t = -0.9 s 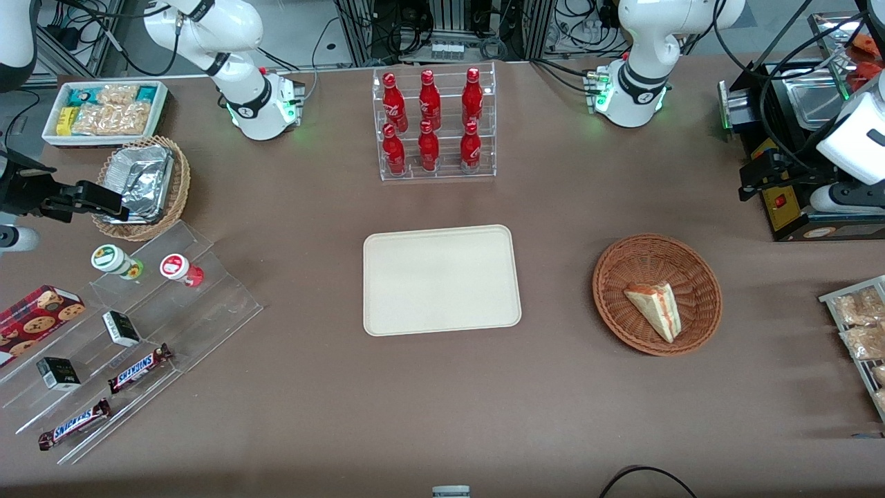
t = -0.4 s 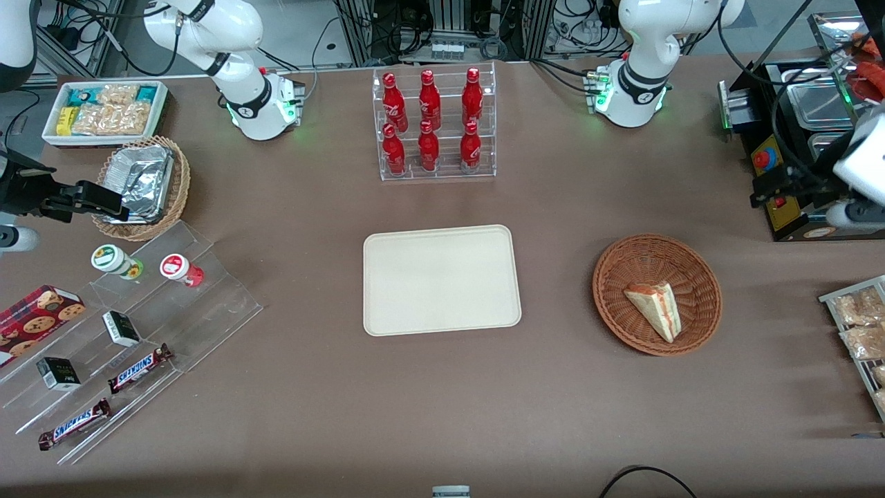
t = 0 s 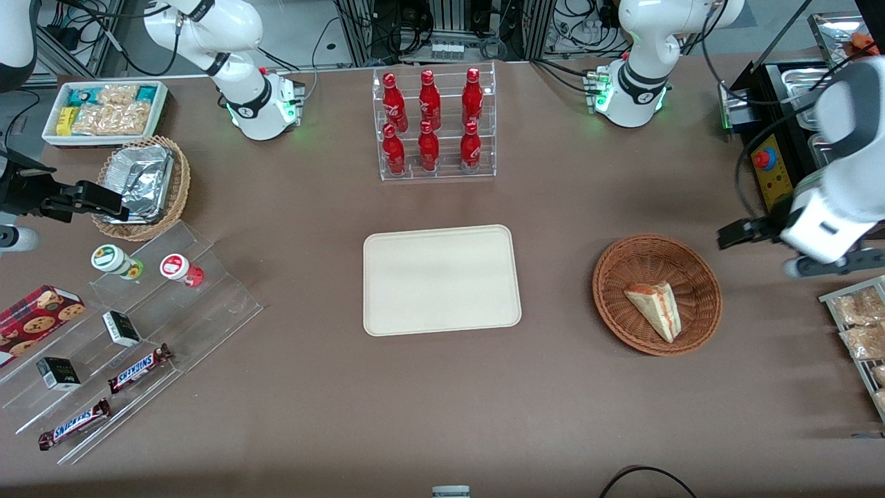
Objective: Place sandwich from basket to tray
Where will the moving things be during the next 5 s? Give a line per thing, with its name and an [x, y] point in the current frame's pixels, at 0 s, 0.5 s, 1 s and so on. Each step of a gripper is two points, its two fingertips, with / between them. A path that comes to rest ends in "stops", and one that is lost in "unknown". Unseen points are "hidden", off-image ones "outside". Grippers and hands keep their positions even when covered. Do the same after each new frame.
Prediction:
triangular sandwich: [657, 307] [657, 307] [657, 307] [657, 307] [656, 309] [665, 302] [603, 276] [490, 262] [449, 267] [436, 271] [434, 271]
gripper: [722, 244]/[770, 238] [665, 280]/[700, 264] [650, 301]/[681, 283] [644, 308]/[673, 289] [643, 307]/[662, 295] [658, 296]/[668, 290] [606, 253]/[615, 250] [476, 233]/[484, 233] [440, 250]/[447, 250] [432, 258]/[439, 258] [423, 257]/[450, 257]

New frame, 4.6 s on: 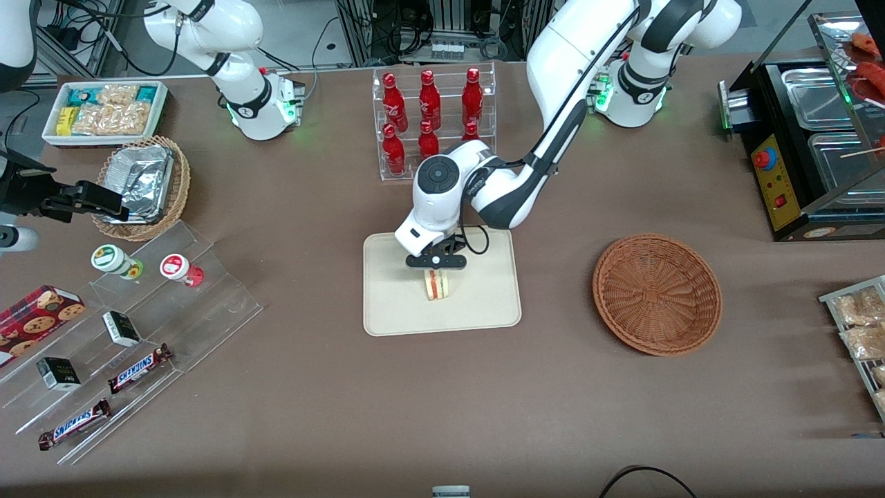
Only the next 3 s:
gripper: [431, 257]/[439, 257] [422, 256]/[455, 255] [465, 251]/[510, 244] [566, 229]/[616, 224] [688, 200]/[744, 199] [692, 204]/[749, 203] [735, 205]/[796, 204]

